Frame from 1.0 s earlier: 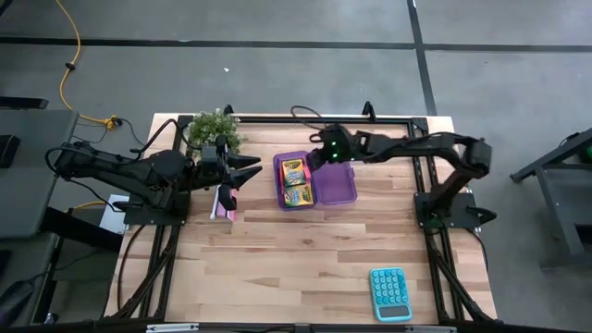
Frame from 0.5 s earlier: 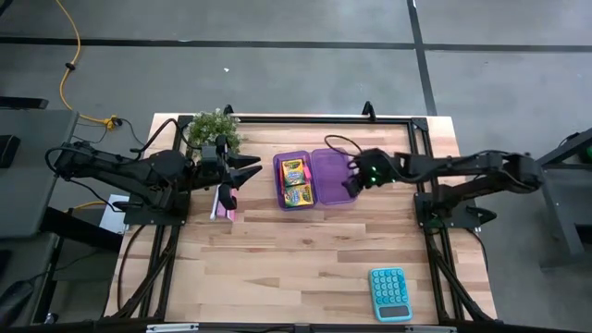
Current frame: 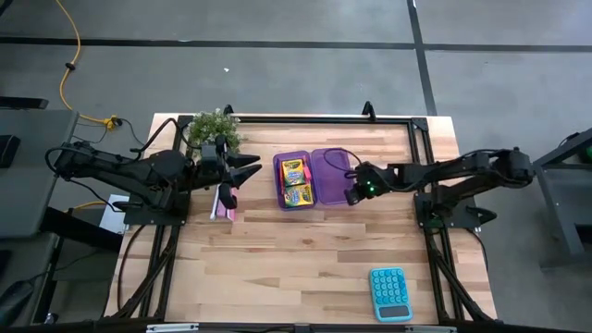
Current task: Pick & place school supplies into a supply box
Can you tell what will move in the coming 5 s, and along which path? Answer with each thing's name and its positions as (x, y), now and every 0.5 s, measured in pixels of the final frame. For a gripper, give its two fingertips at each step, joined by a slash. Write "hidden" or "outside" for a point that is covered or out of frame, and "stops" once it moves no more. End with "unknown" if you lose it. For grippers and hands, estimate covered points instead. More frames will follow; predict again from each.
robot's left gripper: (260, 158)/(262, 165) (260, 158)/(262, 164) (260, 158)/(262, 164) (261, 161)/(262, 168) (245, 163)/(245, 167) (245, 166)/(245, 166) (230, 164)/(230, 164) (224, 177)/(224, 177) (231, 180)/(231, 180) stops
robot's right gripper: (350, 193)/(350, 192) (350, 200)/(350, 200) (350, 206)/(350, 206) (344, 198)/(344, 198) (344, 167)/(344, 167) (346, 169)/(346, 169) (346, 170)/(346, 170) (345, 170)/(345, 170) (343, 172)/(343, 172) (343, 175)/(343, 175) (344, 179)/(344, 179)

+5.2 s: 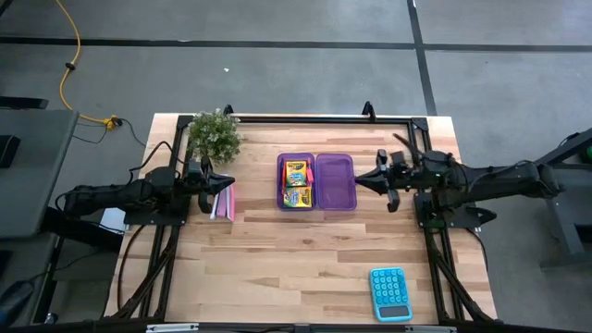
robot's right gripper: (353, 181)/(353, 181) (372, 179)/(372, 179) (368, 186)/(368, 186) (364, 190)/(364, 190) (364, 195)/(364, 195) (364, 195)/(364, 195) (372, 185)/(372, 185) stops

